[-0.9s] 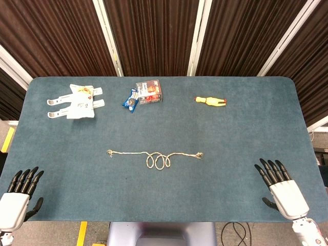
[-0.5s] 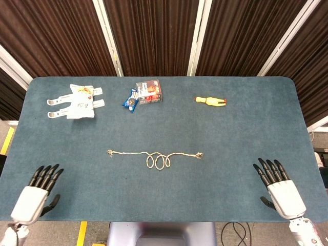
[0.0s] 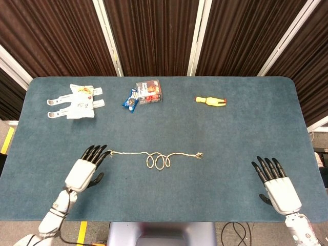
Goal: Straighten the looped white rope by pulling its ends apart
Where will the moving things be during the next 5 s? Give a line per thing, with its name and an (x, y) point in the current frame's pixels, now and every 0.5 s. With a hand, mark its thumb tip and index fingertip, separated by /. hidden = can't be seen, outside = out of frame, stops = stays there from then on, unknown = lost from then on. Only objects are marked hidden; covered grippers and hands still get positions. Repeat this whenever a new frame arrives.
left robot hand: (102, 173)/(110, 152) (116, 162)/(121, 150) (113, 155)/(115, 150) (112, 154)/(114, 150) (111, 155)/(113, 151) (109, 156)/(111, 152) (105, 155)/(106, 152) (103, 154)/(104, 150) (102, 153)/(103, 150) (101, 152)/(102, 149) (99, 151)/(100, 148)
right robot hand: (260, 194)/(252, 162) (259, 193)/(252, 160) (259, 193)/(252, 161) (260, 193)/(252, 161) (256, 192)/(248, 161) (234, 181)/(222, 155) (205, 161)/(200, 149) (196, 155)/(194, 148) stops

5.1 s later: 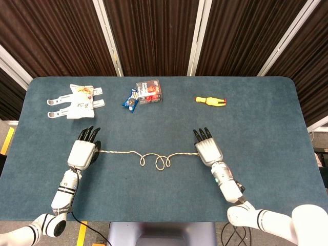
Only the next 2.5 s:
white rope: (152, 156) (153, 150) (158, 147) (163, 150) (167, 154) (169, 156)
left robot hand: (98, 151)/(99, 148) (78, 151)/(79, 148) (65, 154)/(66, 151) (66, 159)/(67, 154) (71, 162)/(75, 152) (69, 163)/(72, 145)
right robot hand: (198, 153)/(196, 147) (228, 144)/(226, 137) (252, 140)/(251, 134) (262, 143)/(260, 136) (261, 148)/(258, 137) (263, 153)/(258, 133)

